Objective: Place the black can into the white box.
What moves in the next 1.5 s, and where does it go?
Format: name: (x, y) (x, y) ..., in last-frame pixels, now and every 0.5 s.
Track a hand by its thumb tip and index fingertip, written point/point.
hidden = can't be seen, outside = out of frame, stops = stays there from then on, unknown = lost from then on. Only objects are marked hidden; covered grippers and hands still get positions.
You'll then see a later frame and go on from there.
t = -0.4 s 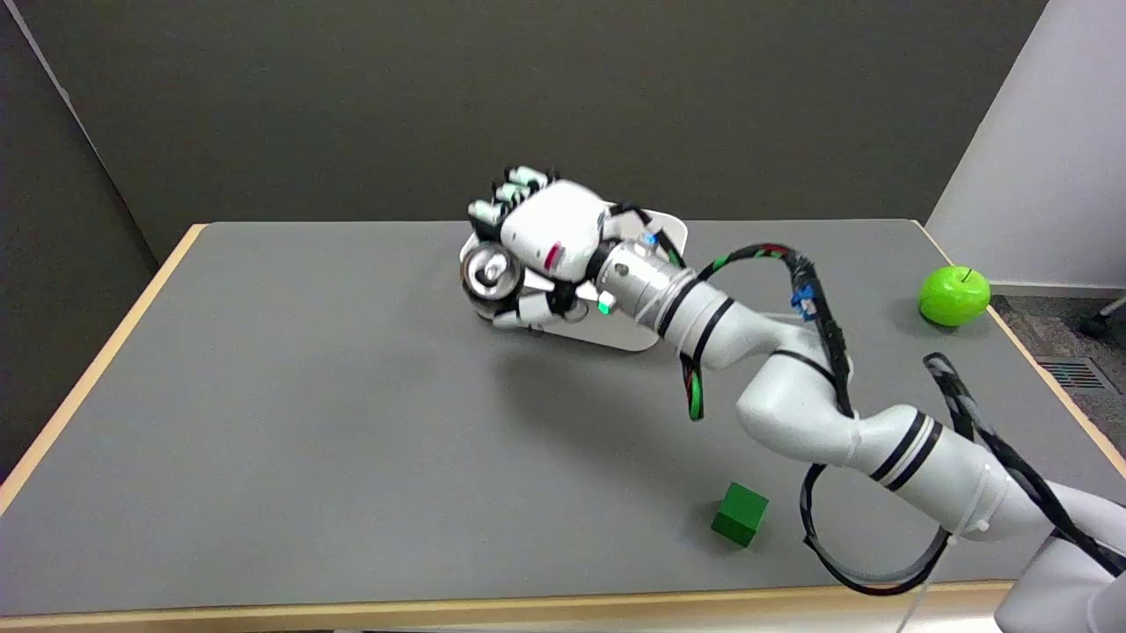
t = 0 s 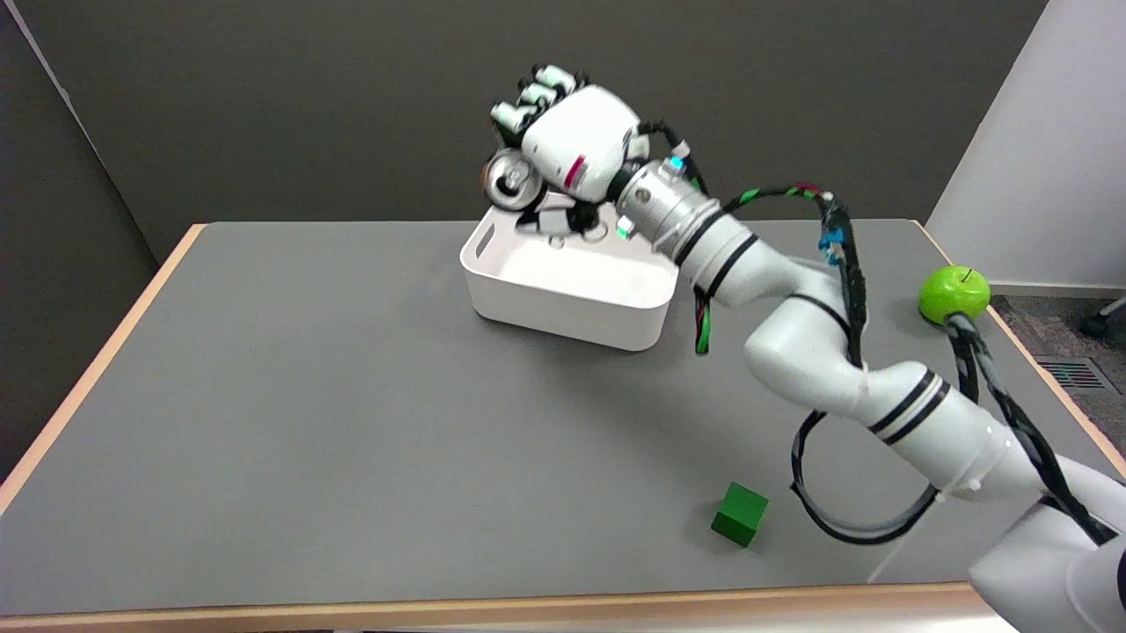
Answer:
black can: (517, 178) (565, 153) (568, 201) (572, 248)
white robot hand: (521, 223)/(496, 120) (565, 193)/(552, 97) (560, 214)/(555, 123) (554, 234)/(557, 149)

